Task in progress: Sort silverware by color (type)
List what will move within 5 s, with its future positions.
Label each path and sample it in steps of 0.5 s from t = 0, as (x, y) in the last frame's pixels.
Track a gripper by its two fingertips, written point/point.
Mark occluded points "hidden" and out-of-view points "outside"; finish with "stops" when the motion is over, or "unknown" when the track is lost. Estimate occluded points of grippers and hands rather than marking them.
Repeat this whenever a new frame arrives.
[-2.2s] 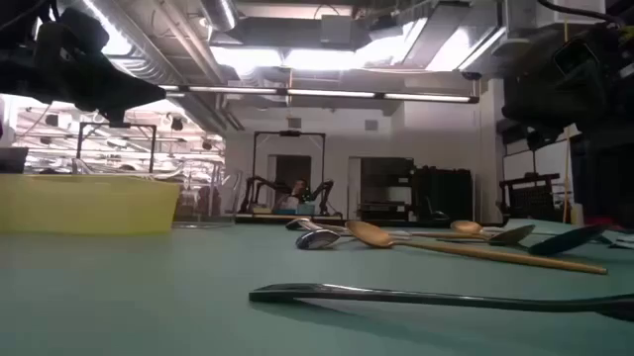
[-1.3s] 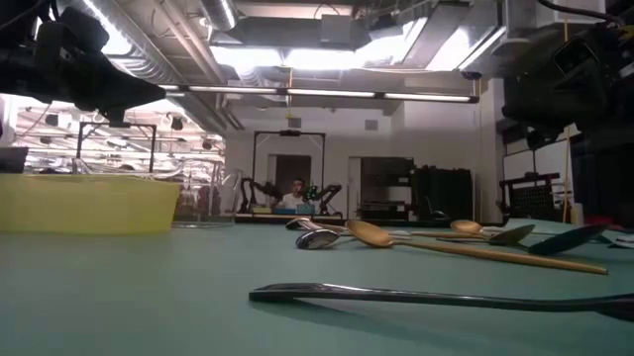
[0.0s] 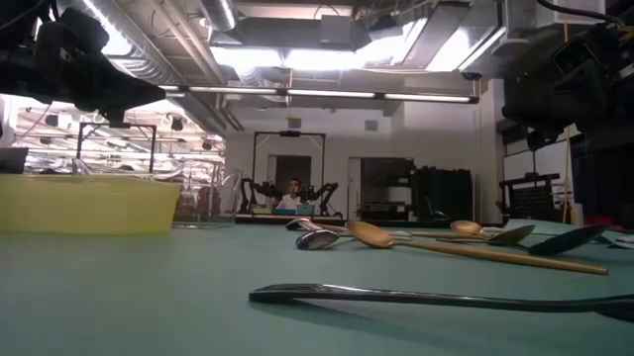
robot's right gripper: (515, 106)/(506, 114) (515, 107)/(506, 114) (515, 106)/(506, 114) (512, 108)/(503, 115) (509, 81)/(493, 98) (510, 69)/(489, 92) (501, 46)/(486, 66) (499, 89)/(491, 97) (500, 137)/(490, 137) (503, 174)/(491, 169) (508, 196)/(493, 187)

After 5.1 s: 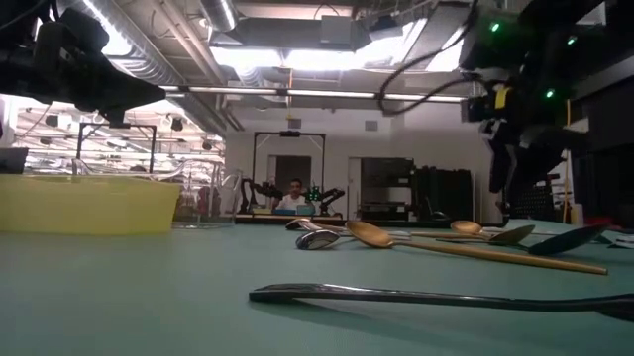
gray plastic fork: (550, 233) (550, 233) (550, 233) (550, 233) (550, 233) (551, 233) (553, 232) (553, 232) (544, 226) (493, 195) (426, 163)
robot's right gripper: (507, 202)/(493, 193) (521, 230)/(502, 223) (529, 244)/(509, 235) (529, 244)/(509, 235) (528, 244)/(508, 235) (524, 242)/(513, 238) (518, 240)/(516, 239) (516, 239)/(516, 239) (519, 237)/(518, 237) (462, 189)/(462, 189) (399, 152)/(399, 152)

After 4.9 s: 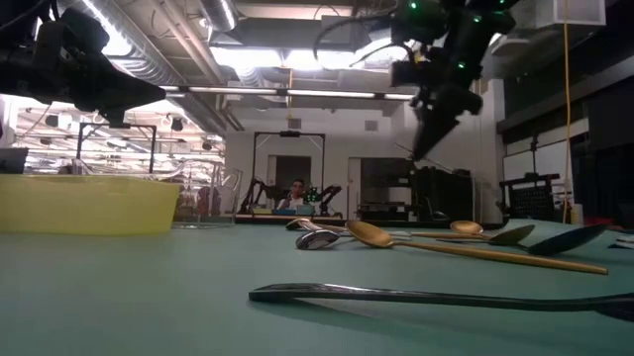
gray plastic fork: (434, 166) (397, 148) (363, 126) (336, 92) (318, 54) (307, 20) hidden hidden hidden hidden hidden
robot's left gripper: (164, 94)/(164, 94) (164, 94)/(164, 94) (164, 95)/(164, 94) (164, 94)/(164, 94) (164, 94)/(164, 94) (164, 94)/(164, 94) (166, 76)/(166, 75) (162, 22)/(161, 22) (167, 10)/outside outside outside
robot's right gripper: (412, 158)/(412, 158) (369, 131)/(369, 131) (339, 100)/(339, 100) (321, 64)/(321, 64) (310, 11)/(310, 12) outside outside outside outside outside outside

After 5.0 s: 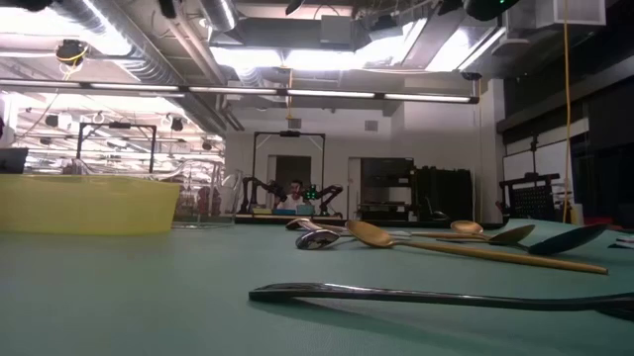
gray plastic fork: hidden (301, 3) (304, 9) (304, 11) (304, 13) (304, 15) (304, 15) (304, 15) (291, 30) (257, 55) (217, 90)
robot's left gripper: outside outside outside (311, 6)/outside (313, 1)/outside outside outside (313, 0)/outside (303, 26)/(304, 26) (260, 48)/(260, 47) (217, 97)/(218, 96)
robot's right gripper: outside outside outside outside outside outside outside outside outside/(359, 5) (370, 36)/(370, 41) (368, 43)/(368, 48)

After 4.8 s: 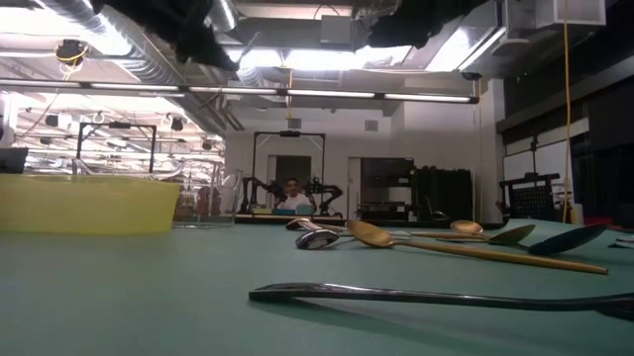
gray plastic fork: (229, 76) (199, 111) (182, 146) (178, 183) (175, 212) (175, 218) stops
robot's left gripper: (236, 71)/(236, 71) (193, 117)/(193, 117) (182, 147)/(182, 148) (179, 184)/(179, 185) (170, 212)/(169, 212) (169, 213)/(168, 214) (171, 213)/(168, 214) (170, 213)/(168, 214) (172, 202)/(171, 203) (193, 149)/(193, 149) (231, 102)/(231, 101)
robot's right gripper: (370, 40)/(370, 45) (368, 44)/(368, 49) (368, 44)/(368, 49) (368, 45)/(368, 49) (368, 45)/(368, 49) (368, 45)/(368, 49) (371, 49)/(371, 54) (382, 65)/(381, 70) (382, 65)/(381, 69) (382, 65)/(381, 69) (377, 68)/(376, 75)

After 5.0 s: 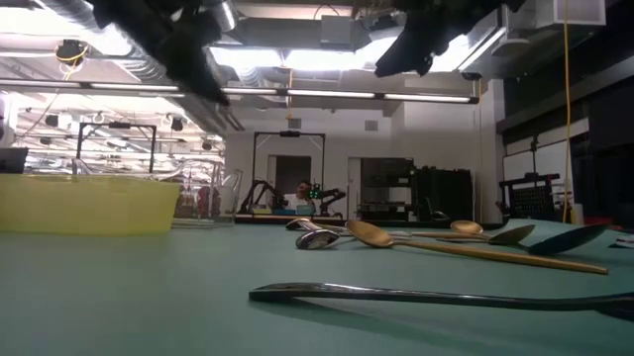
silver spoon with pale handle: (348, 230) (348, 230) (348, 230) (348, 230) (348, 230) (347, 230) (345, 228) (345, 215) (336, 189) (310, 142) (290, 107)
robot's left gripper: (231, 102)/(231, 101) (258, 54)/(257, 53) stops
robot's right gripper: (377, 68)/(376, 75) (366, 129)/(365, 134) (368, 192)/(369, 193) (374, 225)/(376, 225) (378, 243)/(380, 241) (379, 244)/(380, 243) (380, 243)/(380, 243) (377, 220)/(377, 220) (369, 199)/(369, 199) (331, 147)/(332, 147) (312, 111)/(312, 112)

